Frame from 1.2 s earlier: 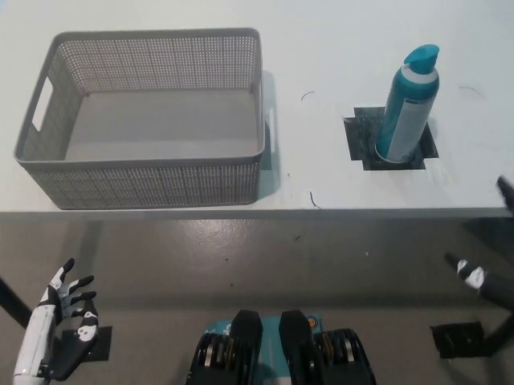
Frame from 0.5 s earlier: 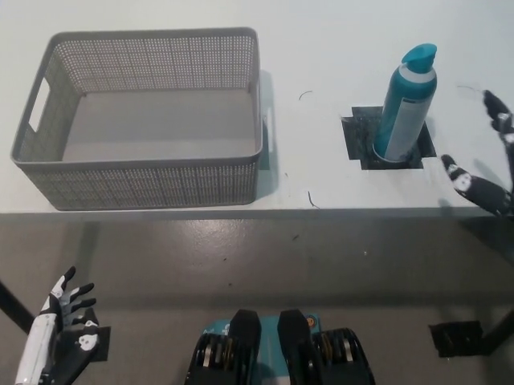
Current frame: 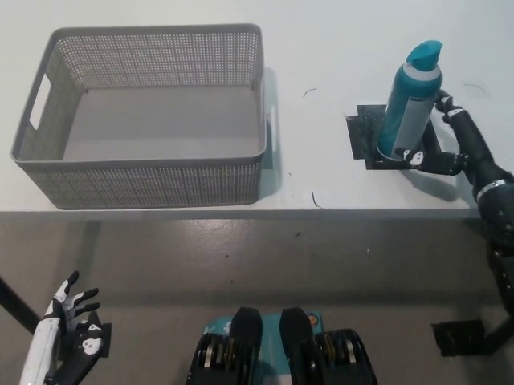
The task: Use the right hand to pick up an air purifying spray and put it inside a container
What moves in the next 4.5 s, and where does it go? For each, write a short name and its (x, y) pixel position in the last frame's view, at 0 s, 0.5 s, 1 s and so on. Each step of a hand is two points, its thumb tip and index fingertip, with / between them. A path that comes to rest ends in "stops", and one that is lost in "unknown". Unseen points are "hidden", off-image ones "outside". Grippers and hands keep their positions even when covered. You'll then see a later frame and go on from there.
teal spray can: (408, 107) (400, 102) (396, 64) (392, 23) (282, 7) (197, 70) (170, 144) (175, 133) (173, 131) (171, 135)
left robot hand: (93, 313)/(77, 272) (90, 322)/(75, 280) (87, 344)/(76, 289) (88, 349)/(77, 294) (91, 349)/(81, 295) (93, 348)/(84, 294) (94, 348)/(86, 293) (98, 351)/(89, 296) (97, 350)/(87, 296) (94, 350)/(83, 297)
right robot hand: (397, 152)/(439, 93) (381, 148)/(422, 108) (366, 94)/(405, 90) (363, 51)/(408, 39) (265, 43)/(311, 7) (208, 84)/(238, 34) (211, 117)/(225, 60) (278, 129)/(300, 68) (390, 253)/(421, 195) (437, 354)/(461, 304)

